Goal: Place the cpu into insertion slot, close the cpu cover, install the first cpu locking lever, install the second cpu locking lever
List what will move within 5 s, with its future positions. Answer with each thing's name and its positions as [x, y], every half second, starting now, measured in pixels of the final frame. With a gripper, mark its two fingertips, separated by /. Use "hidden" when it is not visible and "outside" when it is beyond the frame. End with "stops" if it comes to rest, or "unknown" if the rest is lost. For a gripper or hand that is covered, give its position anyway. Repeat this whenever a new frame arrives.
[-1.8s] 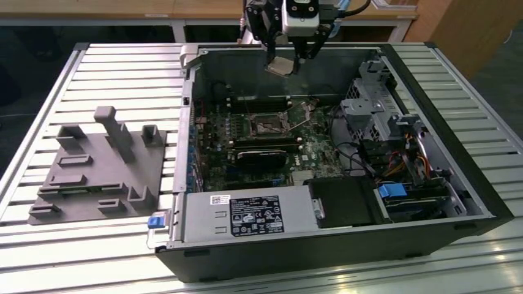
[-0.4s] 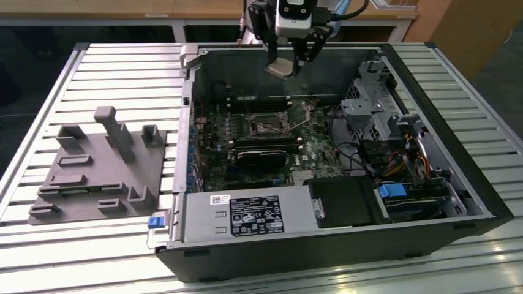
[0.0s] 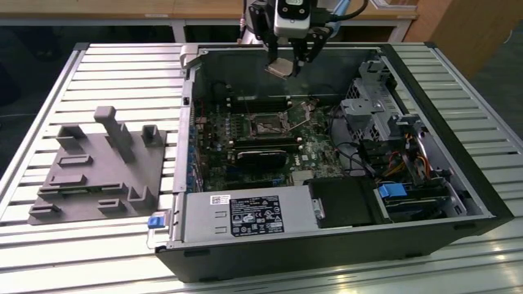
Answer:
gripper: [293, 85]/[274, 75] [293, 85]/[274, 75] [293, 86]/[274, 75] [293, 87]/[275, 75] [293, 87]/[275, 76] [293, 88]/[276, 76] [293, 89]/[277, 77] [292, 91]/[278, 78] [292, 93]/[279, 79] stops

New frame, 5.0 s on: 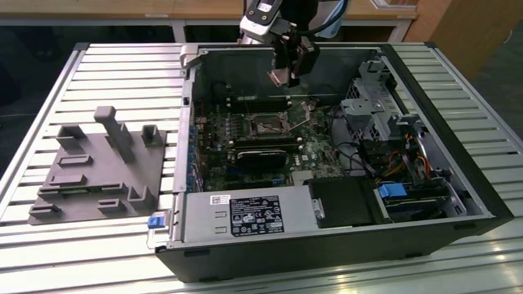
cpu chip: [282, 76] [282, 77] [282, 77] [282, 78] [282, 81] [282, 82] [282, 83] stops
gripper: [291, 96]/[281, 81] [291, 97]/[281, 82] [290, 98]/[282, 82] [290, 99]/[282, 84] [290, 100]/[282, 85] [290, 102]/[282, 86] [289, 103]/[283, 87] [289, 104]/[283, 88] stops

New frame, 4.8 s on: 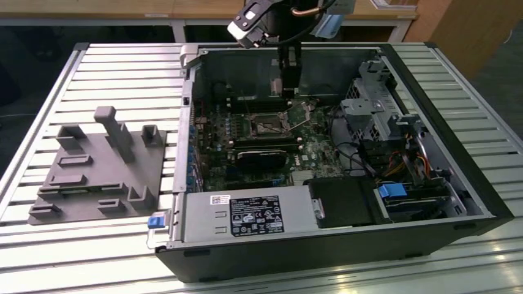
cpu chip: [282, 87] [282, 87] [282, 88] [282, 91] [281, 94] [279, 97] [277, 100] [275, 102] [275, 104] stops
gripper: [287, 107]/[285, 91] [286, 108]/[286, 92] [286, 109]/[285, 93] [286, 111]/[284, 95] [286, 112]/[283, 97] [284, 115]/[281, 99] [282, 118]/[278, 102] [281, 120]/[278, 104] stops

